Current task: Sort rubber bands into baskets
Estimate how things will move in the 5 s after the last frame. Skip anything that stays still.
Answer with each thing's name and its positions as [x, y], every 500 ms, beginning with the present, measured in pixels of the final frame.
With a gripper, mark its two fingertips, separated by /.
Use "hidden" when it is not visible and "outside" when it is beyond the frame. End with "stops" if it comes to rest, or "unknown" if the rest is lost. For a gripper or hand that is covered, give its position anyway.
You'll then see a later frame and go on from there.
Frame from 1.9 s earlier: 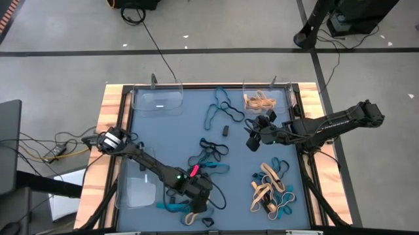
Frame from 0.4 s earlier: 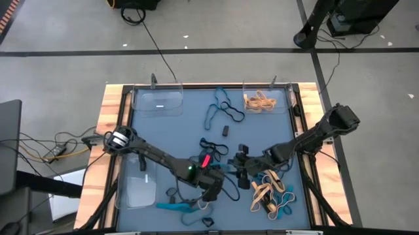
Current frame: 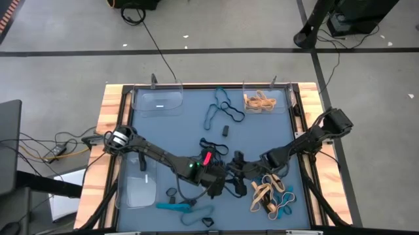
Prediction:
tan rubber band: hidden hidden [231, 159] [240, 123] [250, 99] [255, 95] stops
robot's left gripper: [222, 168]/[222, 168] [221, 168]/[222, 169] [217, 167]/[217, 170] [212, 170]/[213, 172] [212, 172]/[213, 175] [213, 170]/[214, 172] [214, 164]/[214, 166] [217, 167]/[217, 169] [219, 170]/[220, 172] stops
robot's right gripper: [223, 182]/[223, 171] [222, 177]/[222, 176] [231, 148]/[231, 148] [242, 109]/[243, 109] [261, 84]/[261, 84] [266, 82]/[267, 81] [260, 92]/[268, 88] [258, 126]/[263, 120] [265, 154]/[268, 148] [261, 169]/[264, 164] [264, 170]/[264, 170]

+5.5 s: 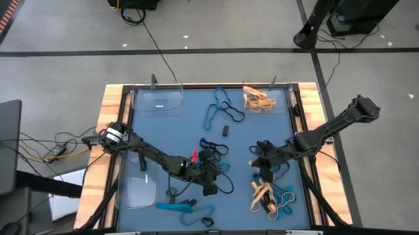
tan rubber band: [259, 169] [253, 120] [263, 95] [268, 92] stops
tan rubber band: [263, 192] [262, 191] [262, 190] [262, 190] [262, 190] [262, 190] [262, 190] [262, 190] [262, 190] [262, 176] [264, 140]
robot's right gripper: [251, 165]/[251, 165] [251, 121]/[251, 121] [264, 87]/[265, 86] [270, 85]/[270, 84] [269, 92]/[275, 88] [263, 122]/[269, 116] [270, 153]/[273, 147] [269, 175]/[270, 168] [269, 177]/[269, 171] [265, 173]/[265, 173] [255, 134]/[255, 134]

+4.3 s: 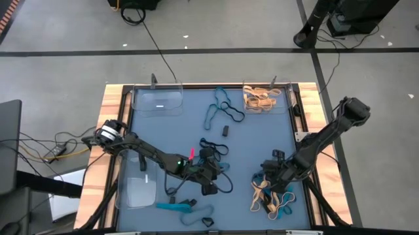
tan rubber band: [262, 190] [263, 154] [264, 118] [264, 87] [259, 92] [256, 96] stops
thin tan rubber band: [263, 194] [259, 194] [256, 194] [253, 194] [253, 194] [253, 194] [253, 194] [253, 194] [253, 194] [253, 197] [253, 198]
robot's right gripper: [268, 175]/[268, 174] [256, 158]/[256, 158] [267, 99]/[267, 99] [274, 77]/[274, 77] [266, 81]/[268, 80] [253, 93]/[256, 91] [254, 98]/[257, 95] [249, 144]/[249, 141] [248, 168]/[248, 165] [250, 182]/[249, 175] [250, 183]/[249, 177]

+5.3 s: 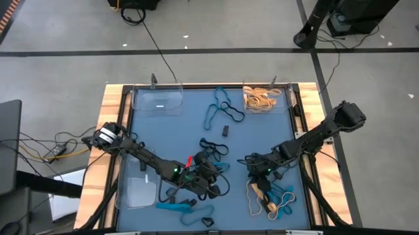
thin tan rubber band: [254, 198] [247, 188] [240, 178] [241, 175] [244, 174] [247, 173] [247, 167] [250, 132] [259, 106] [268, 98] [270, 98]
robot's right gripper: [250, 185]/[249, 178] [249, 183]/[249, 183] [240, 176]/[240, 175] [252, 165]/[252, 163] [253, 162]/[253, 151] [250, 163]/[248, 155] [246, 158]/[246, 158] [247, 123]/[247, 123] [271, 81]/[271, 81] [275, 82]/[278, 81] [267, 92]/[273, 89]

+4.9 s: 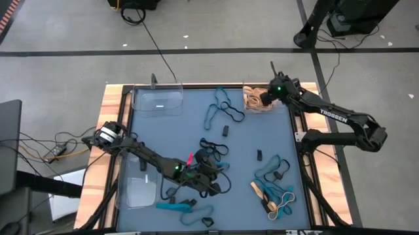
tan rubber band: [263, 196] [263, 196] [263, 196] [263, 196] [263, 196] [263, 197] [263, 197] [261, 197] [254, 191] [246, 166] [249, 123]
small black rubber band: [266, 198] [266, 198] [266, 198] [266, 198] [266, 198] hidden hidden hidden hidden [247, 180] [242, 168]
robot's right gripper: [269, 89]/[275, 86] [255, 111]/[260, 107] [249, 138]/[252, 132] [251, 167]/[252, 160] [255, 185]/[256, 178] [252, 192]/[252, 185] [253, 192]/[253, 188] [250, 190]/[250, 190] [242, 187]/[242, 187] [239, 165]/[239, 165] [249, 124]/[249, 124]

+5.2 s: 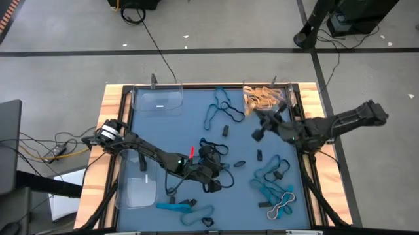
tan rubber band: [250, 105] [260, 93] [256, 94] [253, 95] [255, 95] [258, 95] stops
robot's left gripper: [225, 165]/[226, 167] [225, 164]/[225, 167] [223, 162]/[224, 164] [221, 161]/[222, 163] [204, 156]/[205, 158] [173, 147]/[175, 149] [150, 129]/[154, 132] [138, 133]/[144, 137] [140, 140]/[146, 144] [140, 144]/[143, 145] [139, 140]/[139, 140]
robot's right gripper: [253, 108]/[253, 108] [270, 81]/[270, 81] [260, 89]/[260, 88] [257, 92]/[261, 90] [244, 115]/[246, 112] [240, 120]/[242, 117] stops

